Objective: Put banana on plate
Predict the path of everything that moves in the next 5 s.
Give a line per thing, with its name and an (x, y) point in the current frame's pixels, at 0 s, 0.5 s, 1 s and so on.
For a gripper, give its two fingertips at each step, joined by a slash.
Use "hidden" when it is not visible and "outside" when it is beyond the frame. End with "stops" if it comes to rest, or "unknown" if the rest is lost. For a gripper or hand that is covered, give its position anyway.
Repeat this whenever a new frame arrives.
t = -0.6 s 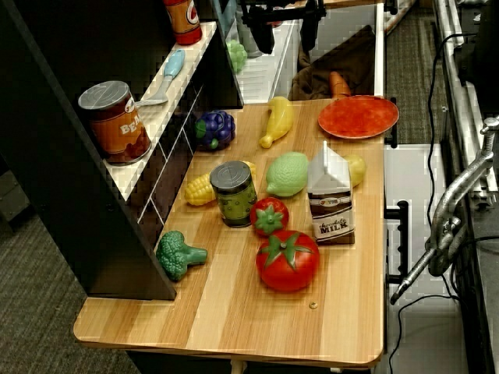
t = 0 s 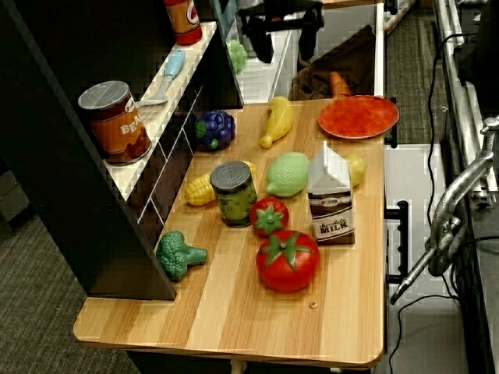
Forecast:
black robot gripper: (266, 62)/(306, 59) (260, 78)/(300, 75) (255, 93)/(294, 90) (257, 101)/(296, 99) (258, 108)/(298, 107) (259, 114)/(299, 113) (258, 119)/(299, 118) (258, 123)/(298, 122) (259, 123)/(297, 121) (261, 121)/(296, 119) (263, 120)/(295, 116)

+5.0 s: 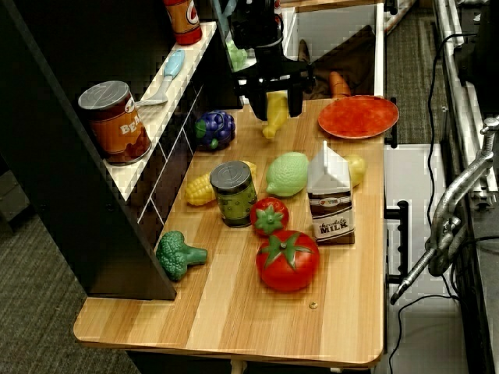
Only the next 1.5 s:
yellow toy banana: (276, 113) (315, 102) (357, 100) (394, 108)
black robot gripper: (263, 120)/(295, 116) (302, 109)/(336, 105) (343, 106)/(379, 103) (379, 114)/(414, 111)

